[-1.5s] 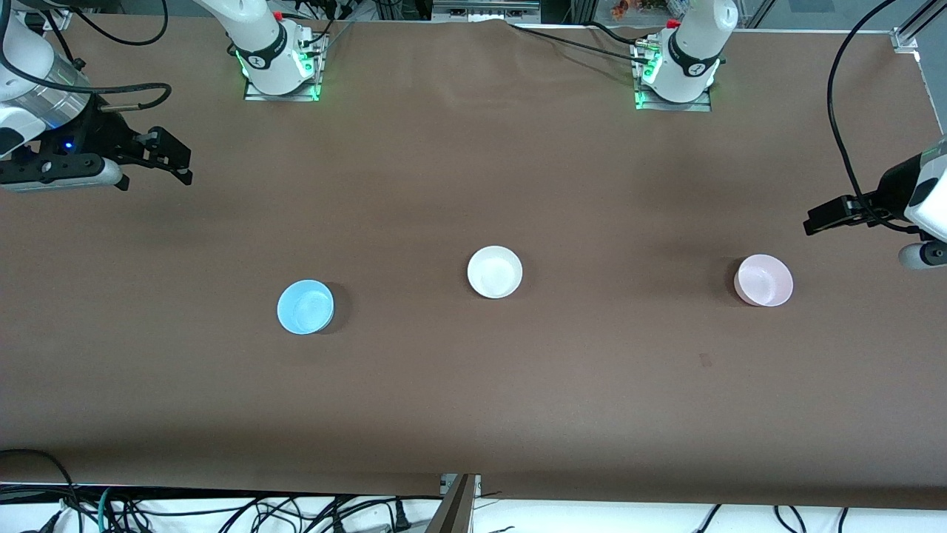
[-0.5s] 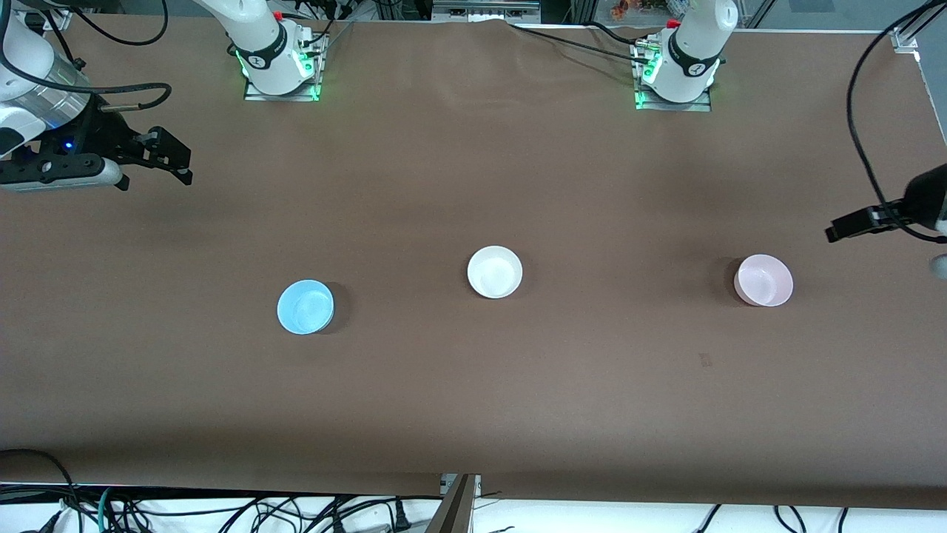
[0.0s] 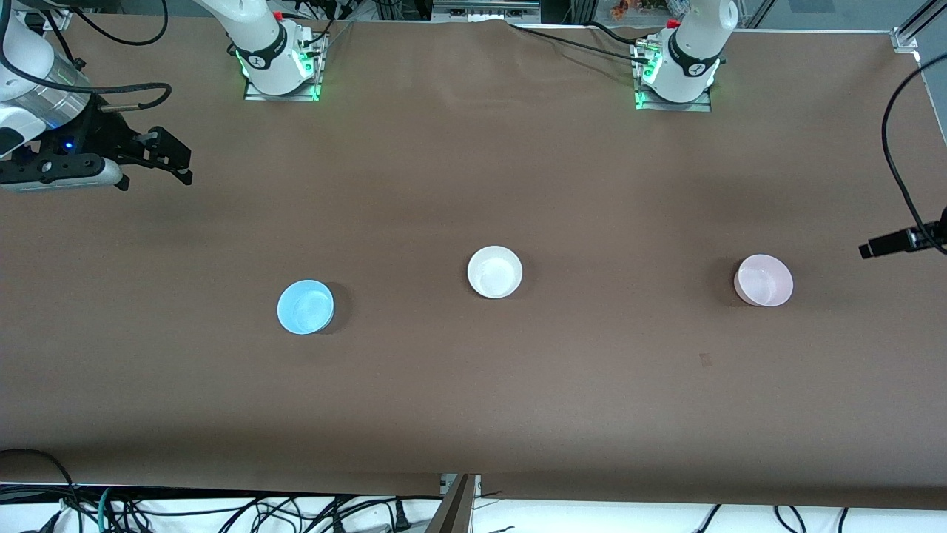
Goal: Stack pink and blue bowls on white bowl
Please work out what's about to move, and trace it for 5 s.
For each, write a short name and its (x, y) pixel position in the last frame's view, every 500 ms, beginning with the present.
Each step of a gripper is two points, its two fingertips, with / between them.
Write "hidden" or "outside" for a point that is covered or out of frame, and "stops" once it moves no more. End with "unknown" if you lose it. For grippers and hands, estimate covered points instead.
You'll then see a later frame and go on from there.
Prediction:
pink bowl: (764, 280) (764, 280) (764, 280) (764, 280) (764, 280) (764, 280) (727, 280) (663, 280) (598, 280) (533, 269) (499, 265)
robot's left gripper: (864, 252)/(915, 241) (834, 296)/(874, 289) (798, 304)/(833, 299) (787, 287)/(822, 285) (774, 278)/(806, 275) (776, 278)/(796, 277) (784, 281)/(785, 281) (752, 302)/(753, 302) (632, 291)/(633, 292) (547, 266)/(548, 266) (523, 266)/(524, 266)
robot's right gripper: (130, 186)/(188, 181) (130, 186)/(188, 181) (130, 186)/(188, 181) (130, 186)/(188, 181) (130, 186)/(188, 181) (130, 186)/(188, 181) (133, 194)/(190, 189) (155, 218)/(208, 214) (196, 267)/(243, 264) (242, 301)/(283, 297) (258, 308)/(288, 305)

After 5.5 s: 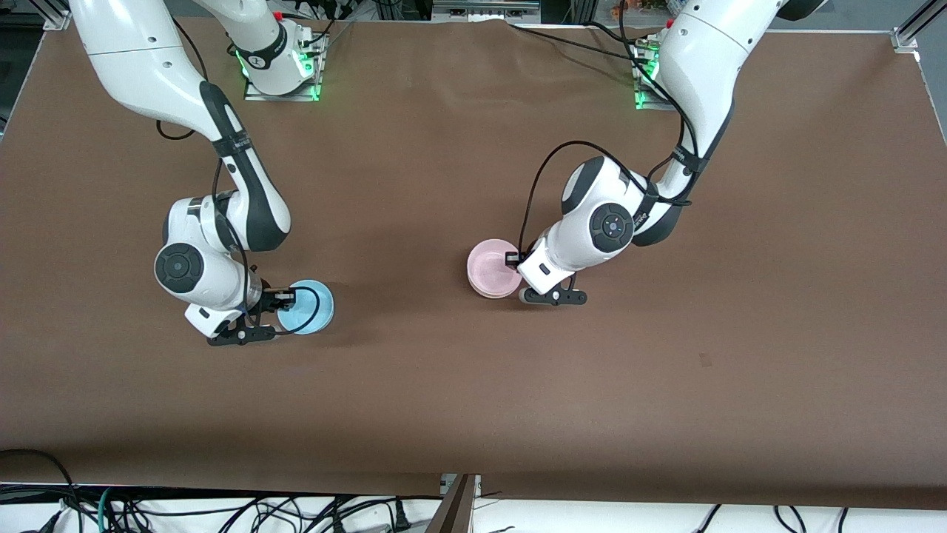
blue bowl: (305, 306) (306, 305) (304, 292) (296, 256) (360, 256) (444, 259) (493, 262) (496, 264) stops
robot's left gripper: (518, 268)/(519, 268) (516, 268)/(518, 268) (516, 267)/(519, 268) (513, 278)/(539, 280) (613, 289)/(654, 289) (762, 280)/(815, 279) (826, 245)/(882, 238) (823, 237)/(878, 231) stops
robot's right gripper: (271, 308)/(286, 307) (281, 308)/(281, 308) (273, 294)/(274, 294) (261, 260)/(262, 260) (328, 256)/(329, 256) (432, 254)/(433, 254) (466, 251)/(467, 251) (469, 256)/(470, 256) (471, 257)/(472, 258) (464, 258)/(480, 261) (425, 271)/(463, 281)

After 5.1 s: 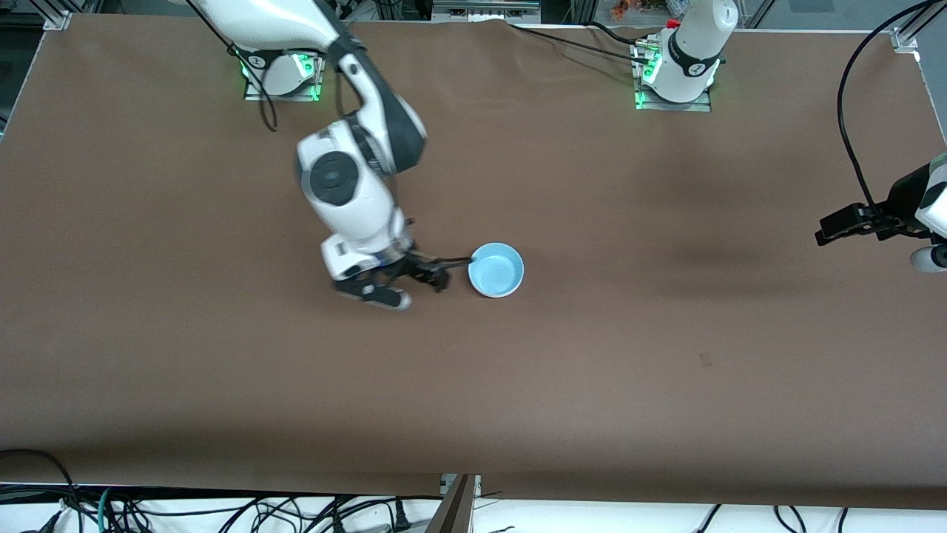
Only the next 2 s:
robot's right gripper: (393, 277)/(434, 288) (256, 242)/(305, 248) (148, 179)/(207, 181) (142, 173)/(203, 171) (122, 174)/(183, 176)

